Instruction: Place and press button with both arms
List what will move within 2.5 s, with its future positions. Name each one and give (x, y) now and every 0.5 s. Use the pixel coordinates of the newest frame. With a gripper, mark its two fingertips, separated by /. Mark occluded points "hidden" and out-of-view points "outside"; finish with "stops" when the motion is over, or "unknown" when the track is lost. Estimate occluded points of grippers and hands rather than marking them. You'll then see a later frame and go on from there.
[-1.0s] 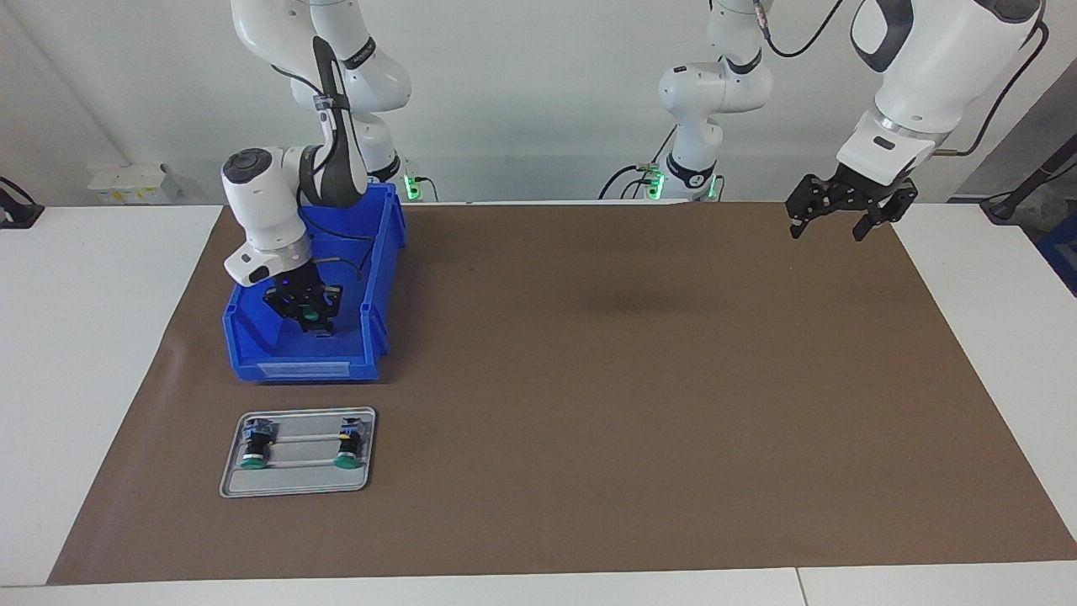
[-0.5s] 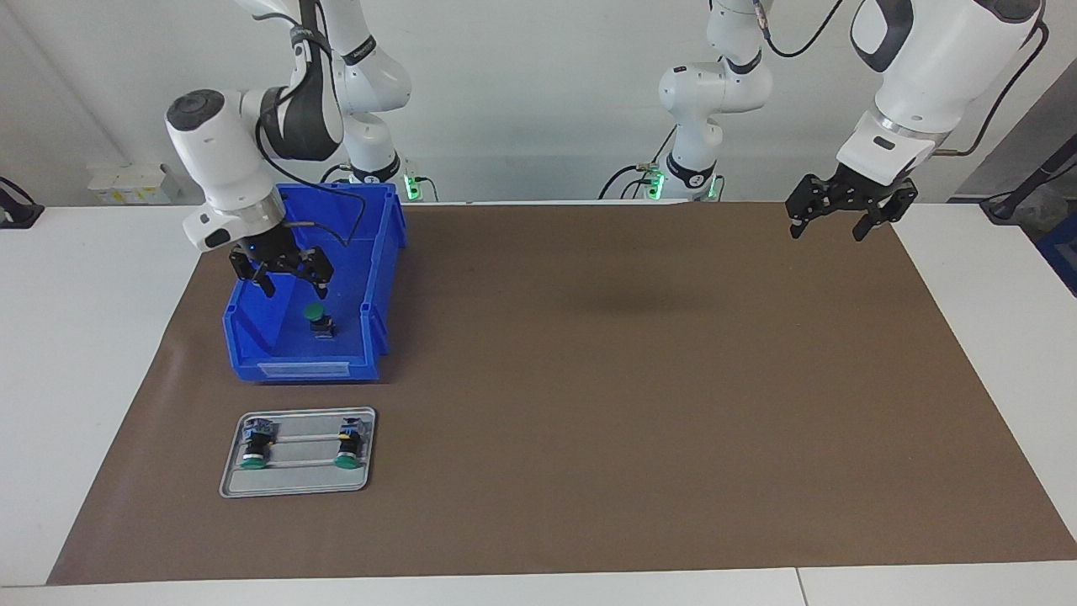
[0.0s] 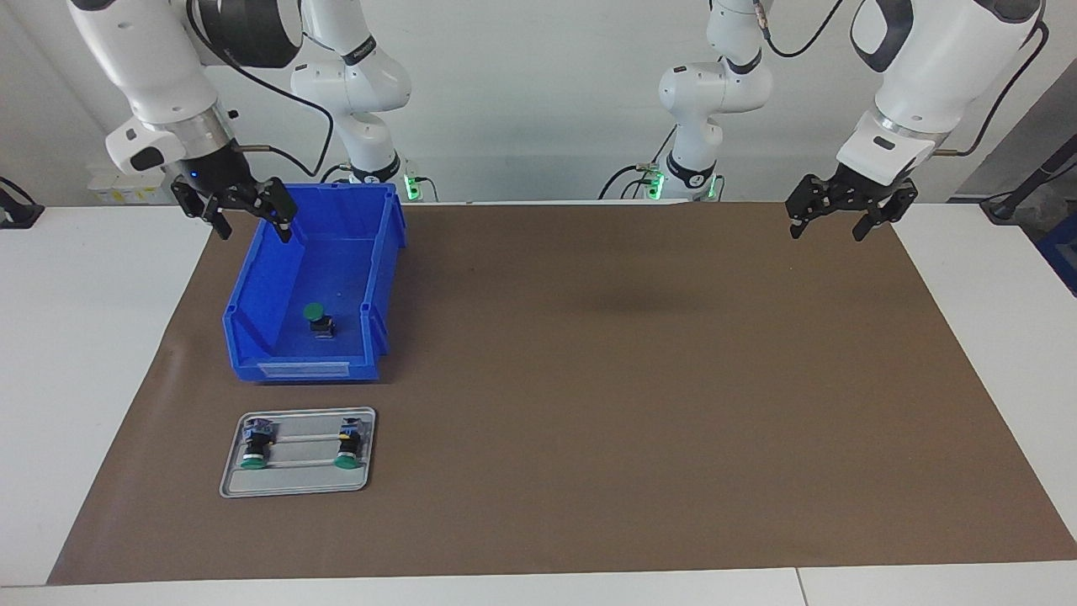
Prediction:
robot's right gripper: (229, 235)/(285, 238) (195, 194)/(256, 199) stops

